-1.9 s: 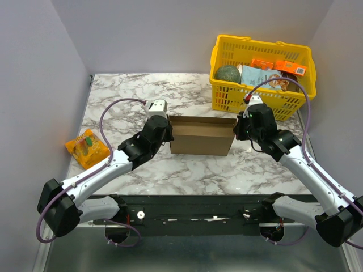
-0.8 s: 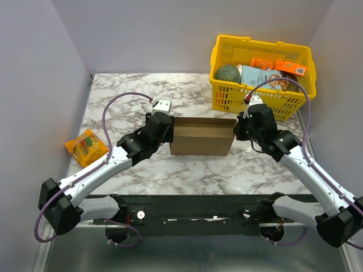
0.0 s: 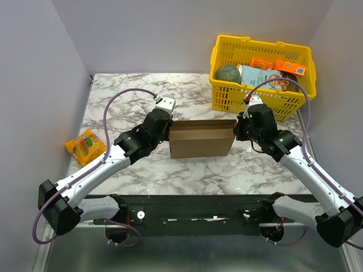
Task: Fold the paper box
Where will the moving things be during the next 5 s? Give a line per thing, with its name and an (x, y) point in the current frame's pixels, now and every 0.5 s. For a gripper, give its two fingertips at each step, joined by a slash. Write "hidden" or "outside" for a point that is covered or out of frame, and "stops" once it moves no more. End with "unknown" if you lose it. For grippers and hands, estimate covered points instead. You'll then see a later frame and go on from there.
robot's left gripper: (163, 126)/(167, 127) (167, 129)/(167, 129) (170, 128)/(170, 128) stops

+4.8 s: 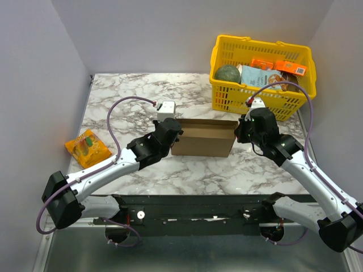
brown cardboard box: (202, 137) (202, 137) (202, 138) (202, 138) (203, 140) (203, 140) (203, 140) (203, 141) (204, 145) stops
robot's left gripper: (172, 129)/(172, 129) (171, 130)/(171, 130) (170, 130)/(170, 130) (170, 131)/(170, 131) (170, 131)/(170, 131) (170, 131)/(170, 131) (171, 130)/(171, 130) (168, 130)/(171, 131) (159, 137)/(176, 141) (161, 148)/(178, 157) (162, 139)/(178, 142)

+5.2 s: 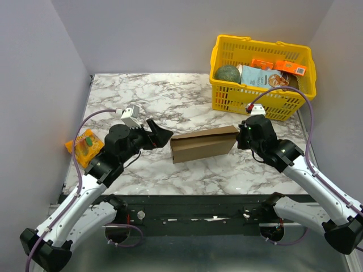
robot's left gripper: (158, 133)/(172, 132) (165, 138)/(176, 136) (170, 141)/(175, 140) (164, 140)/(172, 139) (164, 140)/(171, 139) (166, 141)/(171, 140) (167, 139)/(171, 139) stops
robot's right gripper: (237, 137)/(237, 137) (237, 137)/(237, 137) (237, 137)/(237, 137) (235, 137)/(235, 137) (235, 137)/(235, 137) (233, 138)/(237, 137) (230, 133)/(242, 132) (235, 132)/(239, 132) (235, 135)/(236, 135) (234, 135)/(234, 135) (231, 133)/(235, 133)

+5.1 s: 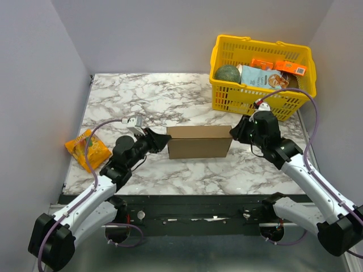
brown cardboard box: (199, 142) (198, 141) (196, 141) (195, 141) (190, 141) (189, 141) stops
robot's left gripper: (166, 136)/(169, 136) (158, 132)/(170, 132) (159, 131)/(167, 131) (163, 132)/(165, 132) (157, 132)/(160, 132) (154, 133)/(160, 132) (149, 131)/(162, 131) (147, 129)/(157, 127) (151, 127)/(156, 126) stops
robot's right gripper: (230, 132)/(235, 133) (224, 132)/(237, 133) (227, 130)/(238, 132) (226, 135)/(235, 137) (225, 136)/(234, 137) (222, 138)/(231, 139) (219, 137)/(227, 139) (219, 137)/(226, 139) (219, 135)/(223, 136) stops

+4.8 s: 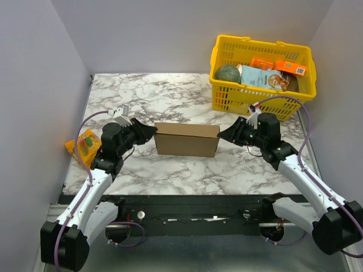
robot's left gripper: (154, 128)/(156, 128) (154, 128)/(156, 127) (154, 129)/(156, 129) (156, 129)/(157, 129) (146, 123)/(160, 120) (142, 130)/(156, 125) (143, 133)/(156, 128) (143, 143)/(155, 138) (132, 145)/(147, 140) (129, 153)/(143, 148) (136, 151)/(151, 147)
robot's right gripper: (219, 134)/(223, 136) (220, 134)/(224, 136) (220, 134)/(224, 135) (223, 133)/(229, 134) (228, 135)/(240, 138) (223, 148)/(234, 151) (214, 147)/(223, 150) (214, 131)/(226, 134) (213, 139)/(228, 135) (166, 141)/(179, 129) (155, 145)/(164, 135)

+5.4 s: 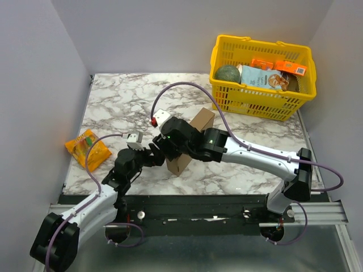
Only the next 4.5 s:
robot's left gripper: (152, 149)/(166, 150) (153, 151)/(167, 155) (152, 157)/(167, 162) (151, 157)/(166, 161) (155, 159)/(169, 164) (158, 159)/(173, 165) (161, 150)/(176, 153) (166, 153)/(179, 155) (170, 153)/(180, 155) (173, 153)/(182, 156)
robot's right gripper: (163, 151)/(172, 141) (177, 157)/(183, 147) (176, 160)/(180, 151) (181, 163)/(184, 155) (184, 160)/(184, 158) (185, 160)/(186, 159) (184, 162)/(185, 160) (183, 165)/(187, 157) (189, 163)/(205, 156) (186, 162)/(197, 165)

